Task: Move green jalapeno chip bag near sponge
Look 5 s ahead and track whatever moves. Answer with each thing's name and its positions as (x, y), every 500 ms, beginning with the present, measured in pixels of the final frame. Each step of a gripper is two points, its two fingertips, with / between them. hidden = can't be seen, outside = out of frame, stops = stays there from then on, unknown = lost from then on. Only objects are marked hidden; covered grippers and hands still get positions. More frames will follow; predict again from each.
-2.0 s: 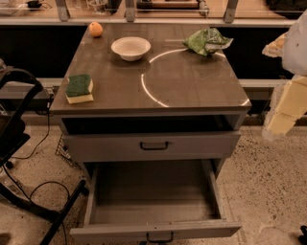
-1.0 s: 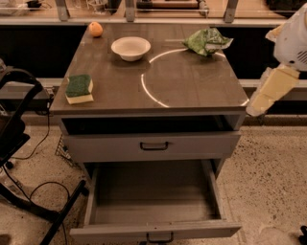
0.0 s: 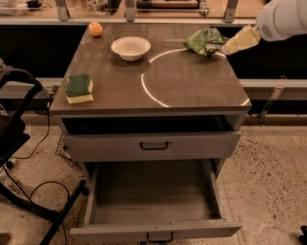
robot gripper: (224, 50)/(242, 33) (213, 48)/(228, 33) (202, 45)/(214, 34) (193, 44)/(203, 35) (188, 45)/(199, 35) (186, 46)/(197, 35) (193, 45)/(202, 37) (193, 45)/(201, 37) stops

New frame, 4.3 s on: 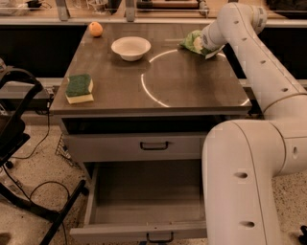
green jalapeno chip bag: (201, 44) (201, 43) (201, 43) (203, 40) (204, 37) (204, 34) (202, 40) (188, 49) (168, 50) (142, 56) (134, 64)
robot gripper: (194, 44)/(200, 38) (194, 44)/(200, 38) (194, 43)/(200, 38) (196, 39)/(201, 34) (198, 35)/(202, 30) (199, 33)/(204, 27) (197, 38)/(202, 31) (183, 48)/(191, 38) (165, 51)/(174, 39) (139, 58)/(148, 44) (130, 65)/(139, 44)

